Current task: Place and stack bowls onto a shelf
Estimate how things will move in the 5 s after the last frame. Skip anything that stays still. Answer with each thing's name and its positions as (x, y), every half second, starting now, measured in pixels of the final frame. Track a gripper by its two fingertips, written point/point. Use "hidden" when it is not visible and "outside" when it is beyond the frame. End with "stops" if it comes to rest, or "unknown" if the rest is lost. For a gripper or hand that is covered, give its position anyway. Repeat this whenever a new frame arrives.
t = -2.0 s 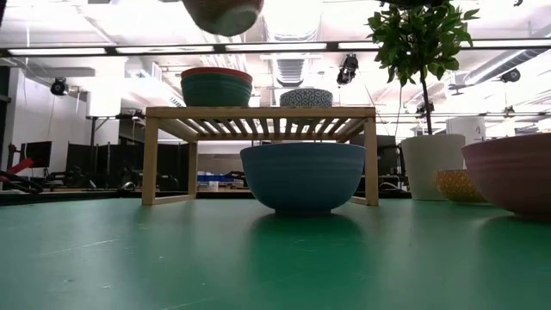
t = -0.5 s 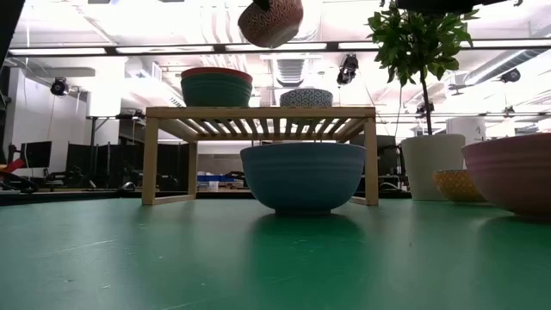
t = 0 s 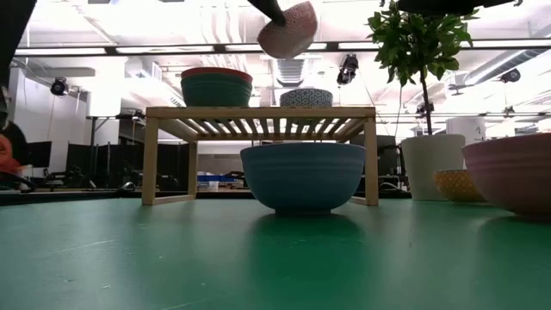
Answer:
red patterned bowl: (288, 31) (307, 43) (300, 73) (302, 79) (305, 85) (307, 89) stops
robot's left gripper: (282, 23)/(282, 23) (301, 40)/(301, 40) (296, 70)/(296, 70) (297, 78)/(297, 78) (295, 66)/(295, 67) (267, 12)/(268, 8) outside outside stops
robot's right gripper: (394, 5)/(394, 5) (395, 7)/(395, 7) (396, 13)/(396, 13) (397, 17)/(397, 17) (397, 16)/(397, 16) outside (327, 14)/(327, 14) (318, 64)/(318, 64) (318, 74)/(318, 74) (317, 80)/(317, 80) (323, 67)/(323, 67)

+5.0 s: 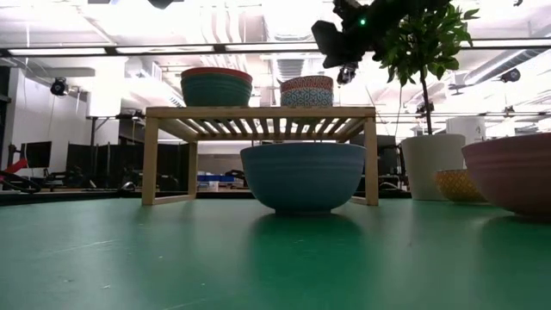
large blue bowl: (303, 177) (303, 177) (303, 177) (303, 177) (303, 177) (303, 177) (309, 172) (270, 84) (239, 26) (235, 28) (234, 49)
robot's right gripper: (323, 67)/(323, 67) (323, 80)/(323, 80) (332, 42)/(332, 42) (346, 65)/(346, 65) (312, 71)/(310, 80) (332, 126)/(324, 135) (332, 172)/(330, 173) (284, 62)/(284, 62) (237, 3)/(237, 3) (227, 23)/(227, 23) (228, 35)/(228, 35)

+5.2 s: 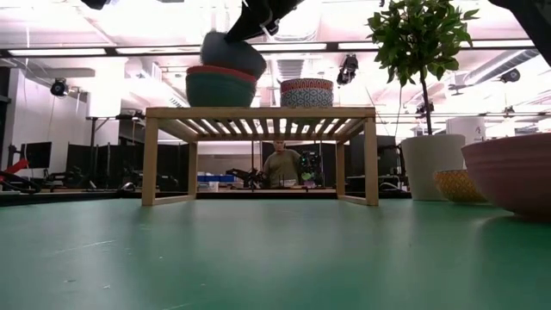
large blue bowl: (233, 58) (219, 65) (219, 70) (219, 75) stops
robot's right gripper: (226, 39)/(227, 40) (221, 31)/(225, 34) (218, 52)/(219, 52) (218, 45)/(218, 45) (231, 67)/(231, 67) (229, 48)/(229, 48) (259, 22)/(259, 23) (371, 94)/(371, 94) (434, 133)/(434, 133) (439, 148)/(439, 148) (433, 150)/(443, 148)

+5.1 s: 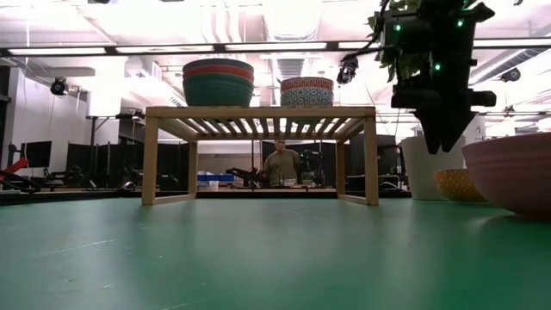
yellow patterned bowl: (467, 186) (467, 177) (467, 159) (398, 61) (352, 60) (311, 66) (308, 80) stops
robot's right gripper: (434, 153)/(444, 151) (455, 185)/(461, 181) (460, 163)/(460, 163) (380, 51)/(380, 52) (299, 23)/(299, 23) (296, 65)/(297, 65) (294, 61)/(300, 62) (286, 48)/(289, 49) (282, 79)/(283, 79) (282, 71)/(282, 71) (299, 84)/(300, 84)

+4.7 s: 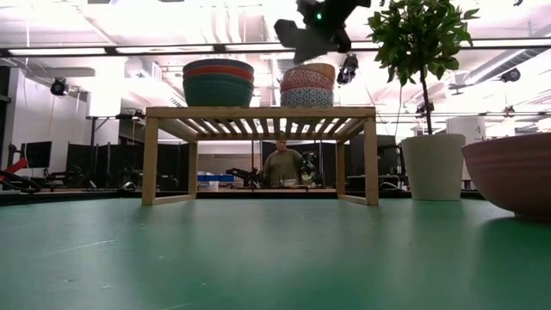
red patterned bowl: (307, 86) (306, 88) (294, 84) (291, 84) (299, 86) (307, 87) stops
yellow patterned bowl: (309, 78) (311, 85) (293, 80) (290, 80) (299, 80) (307, 79) (309, 80) stops
robot's right gripper: (293, 64)/(294, 64) (301, 88)/(301, 88) (277, 66)/(277, 66) (286, 74)/(286, 74) (296, 77)/(297, 77) (292, 52)/(293, 52) (281, 72)/(282, 72) (282, 59)/(282, 59) (279, 65)/(279, 65) (292, 22)/(292, 22) (308, 10)/(312, 17)

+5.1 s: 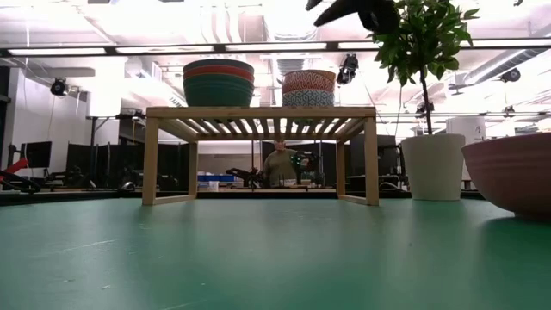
large pink bowl: (534, 175) (534, 175) (534, 175) (502, 160) (440, 126) (283, 33) (237, 18) (236, 38) (227, 59) (222, 73) (219, 77)
robot's right gripper: (307, 11)/(314, 23) (430, 60)/(452, 73) (493, 134)/(509, 133) (514, 156)/(515, 156) (383, 63)/(383, 63) outside (224, 6)/(224, 6) (230, 28)/(232, 29) (229, 24)/(233, 25) (223, 52)/(224, 53) (227, 40)/(228, 40)

